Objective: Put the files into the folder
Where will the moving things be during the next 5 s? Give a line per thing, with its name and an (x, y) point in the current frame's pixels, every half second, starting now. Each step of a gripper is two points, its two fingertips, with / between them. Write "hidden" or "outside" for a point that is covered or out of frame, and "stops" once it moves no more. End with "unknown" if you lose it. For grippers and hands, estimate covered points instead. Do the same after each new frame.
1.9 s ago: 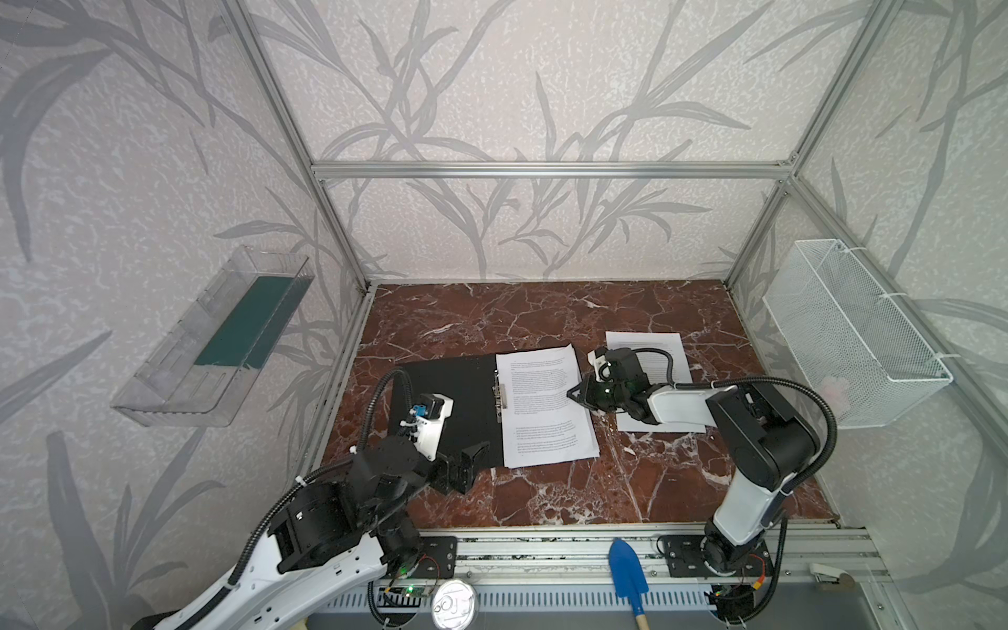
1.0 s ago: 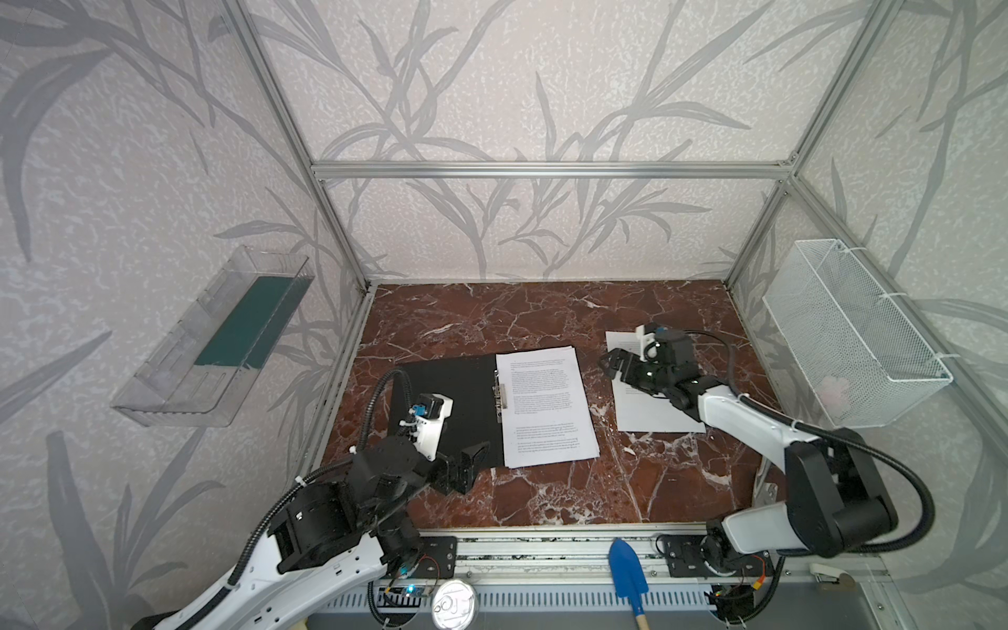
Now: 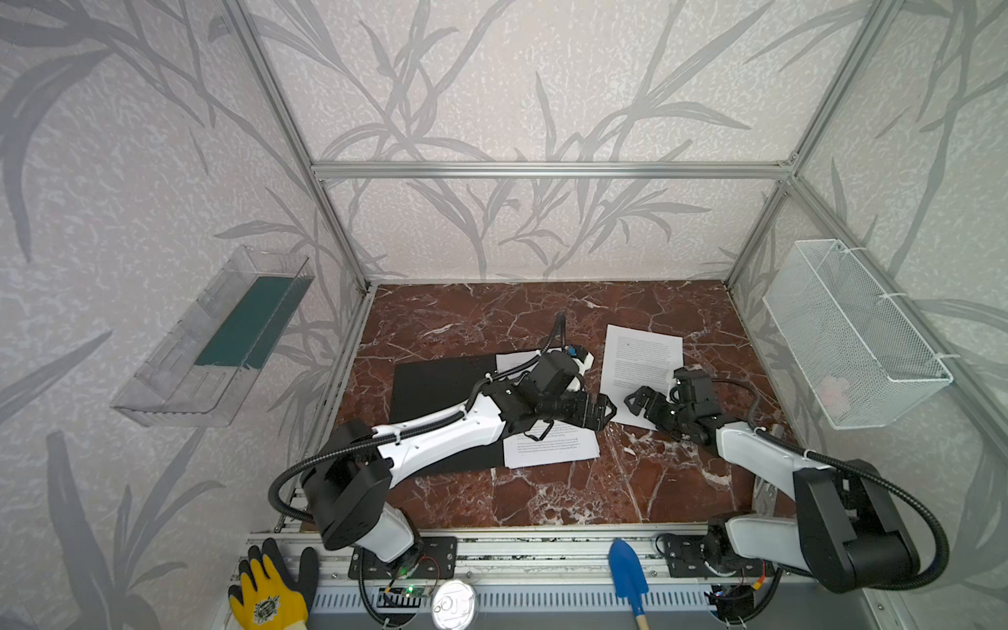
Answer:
white printed paper sheet: (641, 378) (641, 380) (643, 381) (644, 378) (647, 375) (652, 371) (652, 367) (657, 368) (671, 363) (614, 364) (556, 361)
robot's left gripper: (581, 402)/(616, 411) (613, 398)/(646, 404) (616, 409)/(648, 418) (613, 407)/(644, 416) (616, 405)/(646, 414) (618, 403)/(648, 413) (619, 403)/(649, 412) (622, 402)/(651, 410) (622, 391)/(654, 406) (494, 396)/(532, 412) (450, 413)/(491, 431)
robot's right gripper: (627, 399)/(652, 419) (672, 365)/(696, 389) (668, 335)/(690, 355) (661, 328)/(684, 344) (653, 335)/(674, 353) (654, 345)/(671, 367) (666, 358)/(671, 364) (674, 370)/(674, 370) (678, 359)/(678, 359) (607, 349)/(607, 349) (563, 358)/(563, 358)

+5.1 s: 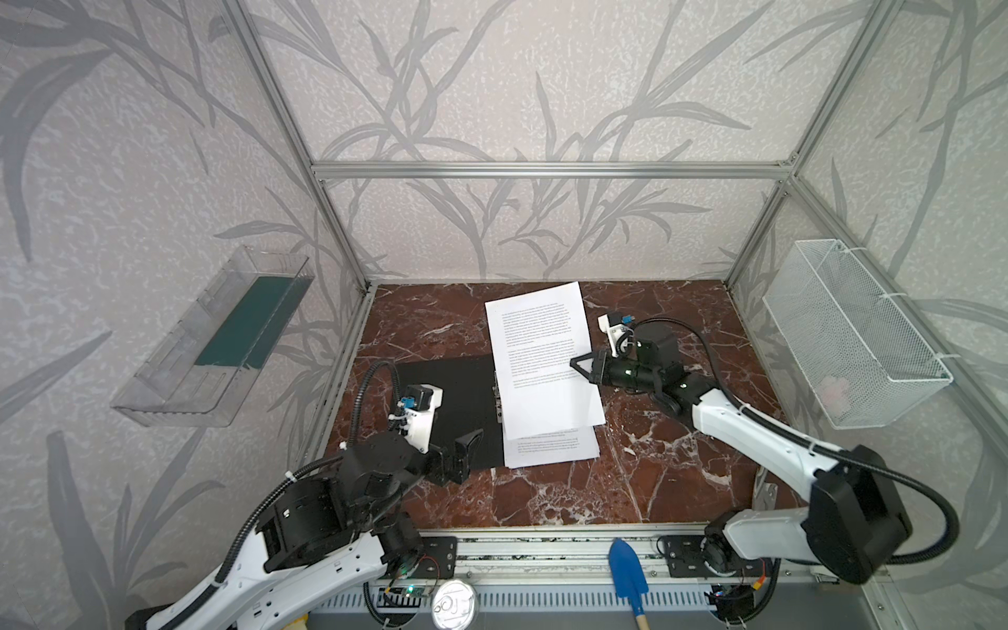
white printed paper sheet: (545, 361) (556, 394) (547, 403) stops
robot's right gripper: (569, 363)/(569, 363) (571, 393)/(572, 393) (564, 398)/(564, 398) (559, 398)/(559, 398) (556, 398)/(557, 398) (566, 390)/(586, 388) (559, 478)/(575, 470) (544, 485)/(561, 479) (541, 480)/(559, 475) (541, 477)/(560, 473) (539, 470)/(558, 466)

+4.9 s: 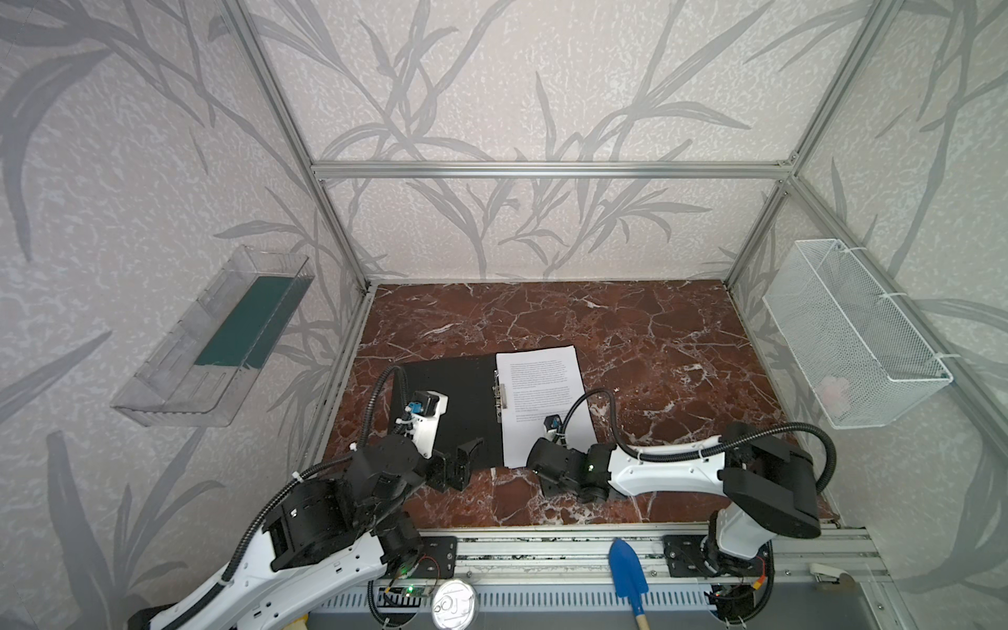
robot's left gripper: (444, 425)/(485, 443) (444, 425)/(485, 443) (444, 425)/(484, 441) (453, 427)/(493, 431) (446, 421)/(469, 399) (440, 420)/(454, 393) stops
robot's right gripper: (540, 472)/(559, 468) (536, 467)/(555, 462) (523, 468)/(556, 455) (488, 391)/(516, 382) (471, 383)/(493, 377) (478, 372)/(499, 367) (474, 371)/(495, 369) (472, 378)/(489, 376) (483, 399)/(500, 396) (496, 394)/(515, 391) (492, 397)/(519, 396)

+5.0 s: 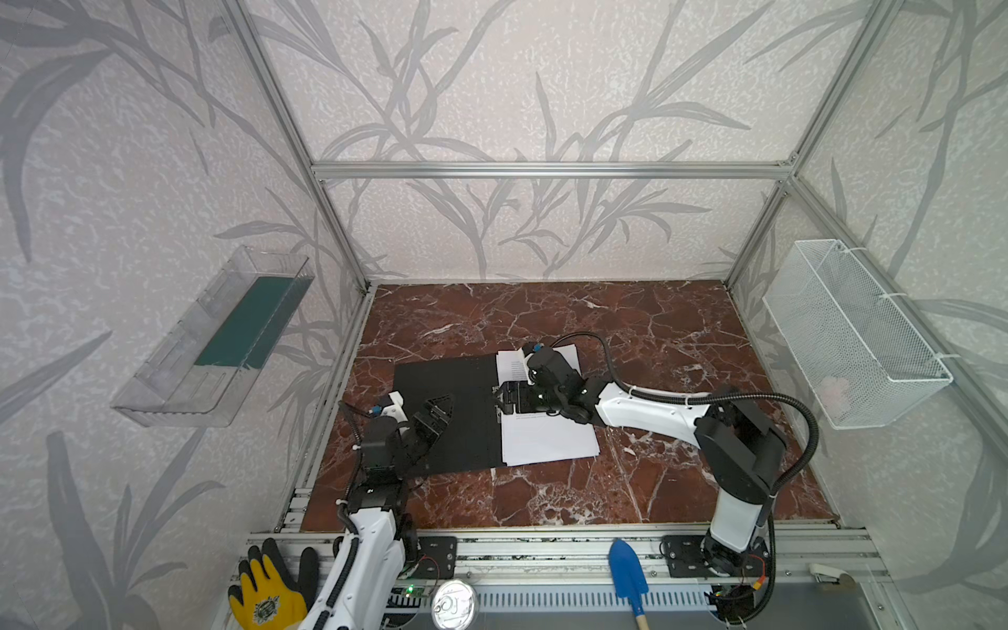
black folder: (488, 411) (488, 411) (488, 411) (488, 411) (488, 411) (488, 411) (498, 409) (514, 405) (531, 402) (547, 414) (548, 407)
white printed paper sheet: (545, 405) (545, 405) (545, 405) (545, 405) (545, 405) (545, 405) (553, 398) (566, 386) (580, 375) (599, 387) (603, 385)
robot's left gripper: (439, 420)/(453, 397) (436, 417)/(451, 397) (437, 419)/(451, 398) (436, 420)/(450, 399) (435, 420)/(450, 399) (435, 421)/(450, 399) (435, 421)/(450, 399) (451, 429)/(468, 407) (488, 419)/(510, 406) (496, 416)/(519, 402) (493, 407)/(517, 393)
robot's right gripper: (492, 397)/(519, 396) (467, 376)/(501, 386) (490, 383)/(501, 391) (493, 387)/(499, 393) (491, 387)/(494, 391) (495, 388)/(498, 392) (495, 391)/(495, 392) (507, 392)/(507, 392) (546, 385)/(546, 385) (568, 399)/(568, 399) (573, 409)/(573, 409)

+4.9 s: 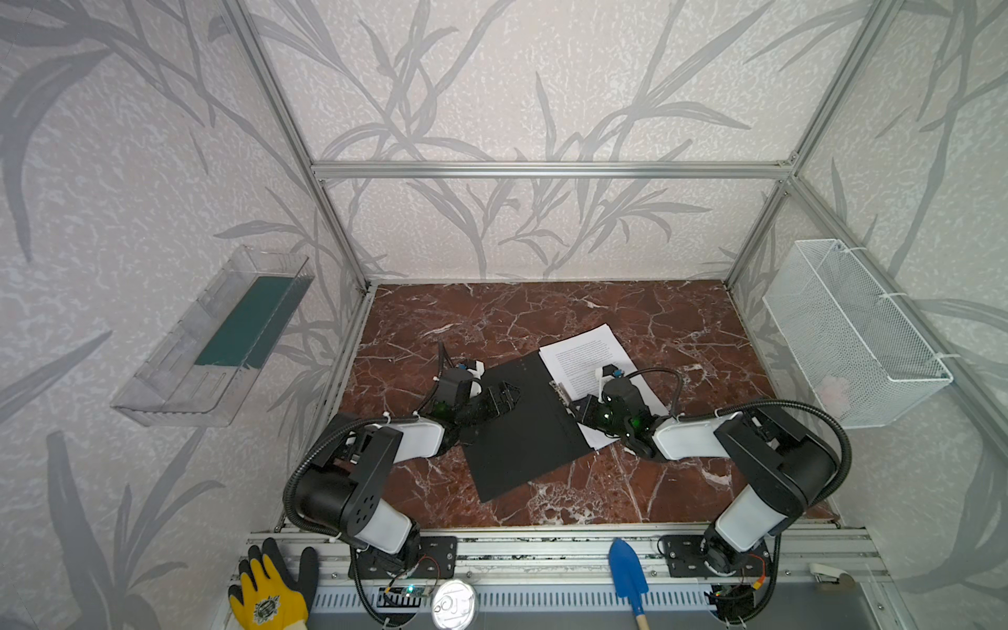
black folder: (548, 408) (547, 403) (547, 403) (548, 403) (548, 404) (549, 406) (550, 406) (550, 406) (552, 404) (558, 395) (566, 383)
robot's left gripper: (495, 408)/(519, 394) (489, 403)/(514, 388) (487, 398)/(512, 385) (483, 396)/(509, 381) (485, 394)/(510, 380) (489, 396)/(514, 381) (464, 401)/(492, 388) (445, 451)/(474, 432) (457, 449)/(485, 431) (461, 434)/(487, 416) (495, 369)/(518, 359)
robot's right gripper: (572, 407)/(572, 407) (572, 409)/(572, 409) (566, 404)/(566, 404) (558, 409)/(558, 409) (552, 416)/(557, 417) (554, 412)/(567, 413) (586, 378)/(614, 373) (634, 390)/(663, 402) (626, 392)/(652, 406) (626, 386)/(650, 398) (612, 390)/(634, 401)

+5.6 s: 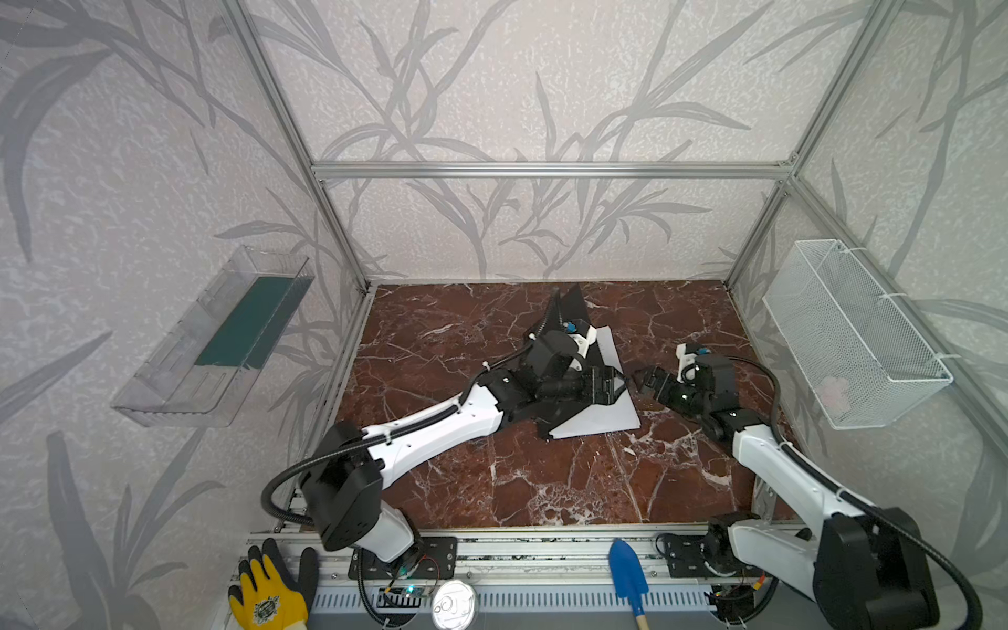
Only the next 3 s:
robot's left gripper: (594, 377)/(627, 380) (587, 396)/(617, 396) (442, 378)/(480, 367) (379, 383)/(419, 369) (375, 381)/(413, 366) (385, 373)/(423, 363) (395, 368)/(433, 362)
robot's right gripper: (633, 373)/(660, 388) (666, 377)/(696, 395) (670, 381)/(702, 399) (676, 375)/(714, 384) (662, 378)/(699, 380) (646, 362)/(681, 357) (641, 369)/(675, 362)

